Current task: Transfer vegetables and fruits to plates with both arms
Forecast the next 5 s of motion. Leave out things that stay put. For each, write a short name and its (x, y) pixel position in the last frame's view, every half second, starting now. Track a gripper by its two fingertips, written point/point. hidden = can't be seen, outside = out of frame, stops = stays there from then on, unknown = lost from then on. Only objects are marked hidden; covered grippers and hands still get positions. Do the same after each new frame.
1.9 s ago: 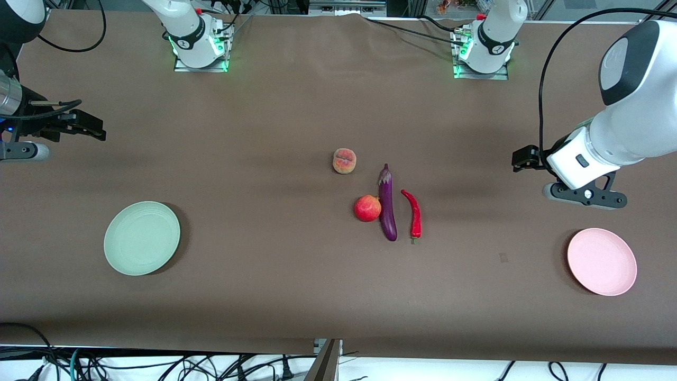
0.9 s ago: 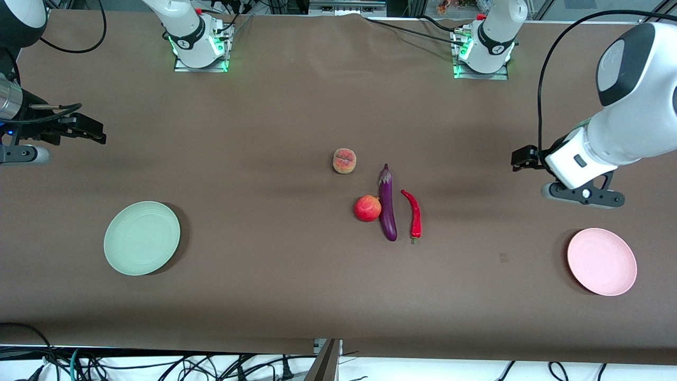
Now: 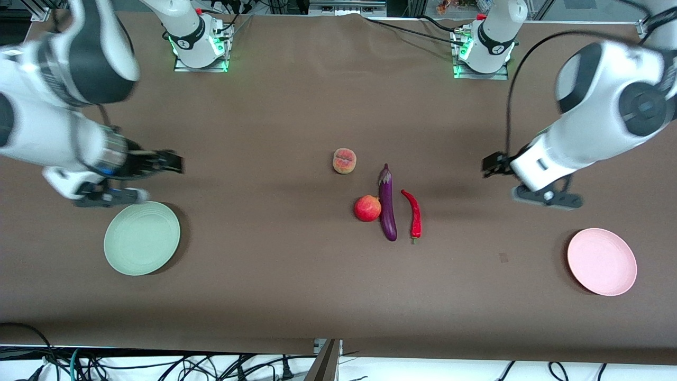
red chili pepper: (414, 215) (414, 215) (414, 215) (416, 215) (425, 217) (450, 222) (520, 236) (565, 247) (590, 251) (607, 257) (606, 267)
robot's left gripper: (487, 173)/(524, 179) (429, 215)/(459, 218) (408, 218)/(435, 222) (413, 222)/(423, 223) (423, 225)/(430, 226) (446, 231)/(454, 232) (520, 248)/(528, 252) (559, 256)/(567, 261) (586, 258)/(594, 263) (600, 261)/(611, 269) (590, 257)/(621, 279)
robot's right gripper: (141, 172)/(177, 169) (252, 180)/(285, 184) (309, 175)/(338, 179) (330, 167)/(358, 169) (336, 163)/(363, 164) (337, 165)/(364, 166) (333, 162)/(361, 164) (332, 158)/(360, 158) (330, 159)/(357, 159) (333, 163)/(356, 163) (325, 176)/(347, 175)

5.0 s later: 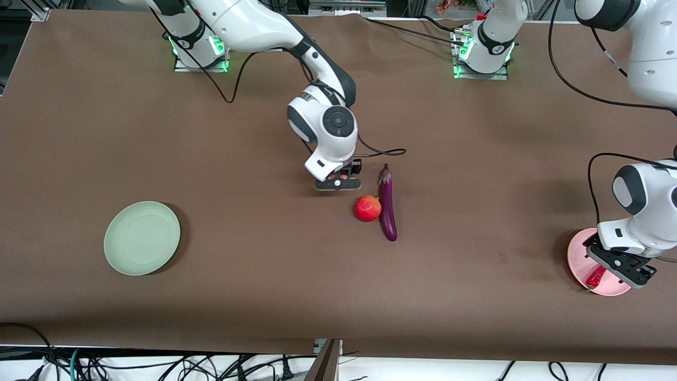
peach: hidden (235, 220) (170, 232) (129, 240) hidden hidden (126, 241) stops
purple eggplant: (387, 204) (387, 204) (387, 204) (387, 204) (387, 204) (387, 204) (386, 207) (418, 220) (480, 242) (562, 261) (593, 253)
robot's left gripper: (588, 256)/(619, 279) (532, 237)/(561, 252) (468, 226)/(498, 236) (406, 205)/(435, 211) (381, 190)/(408, 198) (380, 182)/(398, 190) (378, 185)/(390, 190) (394, 190)/(404, 193) (474, 219)/(486, 222) (569, 239)/(581, 246) (616, 232)/(626, 240)
robot's right gripper: (323, 177)/(345, 177) (226, 215)/(252, 213) (120, 242)/(145, 234) (119, 245)/(143, 236) (113, 246)/(140, 236) (138, 250)/(167, 239) (198, 240)/(227, 236) (260, 221)/(288, 224) (314, 209)/(342, 214) (342, 200)/(370, 202) (350, 202)/(377, 203)

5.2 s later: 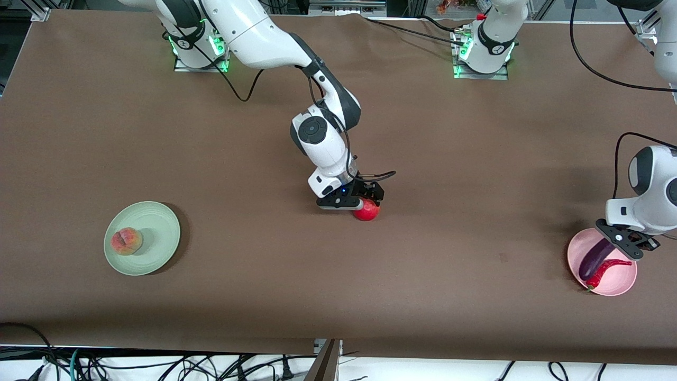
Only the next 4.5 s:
red pomegranate: (366, 208) (366, 208) (367, 209) (319, 214) (246, 220) (172, 227) (144, 229) stops
robot's left gripper: (614, 232)/(624, 240) (601, 229)/(624, 249) (594, 223)/(626, 248) (565, 200)/(601, 220) (537, 177)/(578, 193) (534, 162)/(577, 166) (542, 141)/(584, 144) stops
robot's right gripper: (351, 204)/(378, 204) (352, 208)/(379, 208) (357, 211)/(380, 210) (346, 216)/(369, 216) (228, 234)/(254, 229) (136, 236)/(162, 229) (132, 237)/(158, 230) (129, 237)/(159, 228) (119, 206)/(155, 203) (103, 143)/(145, 141)

